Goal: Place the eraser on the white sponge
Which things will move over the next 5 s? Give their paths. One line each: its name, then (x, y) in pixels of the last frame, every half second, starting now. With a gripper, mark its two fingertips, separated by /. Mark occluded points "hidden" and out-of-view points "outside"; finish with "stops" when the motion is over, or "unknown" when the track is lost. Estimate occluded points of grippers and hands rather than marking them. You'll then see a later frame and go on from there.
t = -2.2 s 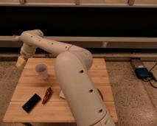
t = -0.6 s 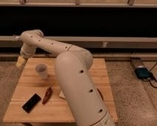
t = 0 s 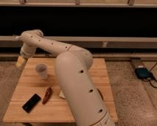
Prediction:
robot's right gripper: (18, 67)/(29, 58) (17, 68)/(28, 58) (8, 78)/(16, 64) outside/(7, 78) (8, 99)/(16, 81) (11, 97)/(20, 80) (11, 100)/(17, 81) (21, 108)/(21, 90) (27, 111)/(26, 93) (27, 113)/(27, 96) (28, 113)/(27, 97)

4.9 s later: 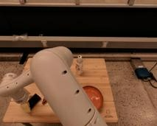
black rectangular eraser: (32, 103) (32, 103) (32, 101) (29, 100) (39, 98) (51, 95) (58, 92) (61, 91) (63, 90) (64, 90) (63, 90)
robot's right gripper: (28, 113)/(27, 96) (29, 113)/(28, 99) (28, 107)/(28, 103) (25, 102)/(25, 101) (34, 100)/(34, 99) (48, 97)/(48, 96) (54, 93)/(55, 92) (58, 92)/(59, 91) (61, 93)/(62, 88) (58, 98)/(64, 84) (57, 98)/(63, 83)

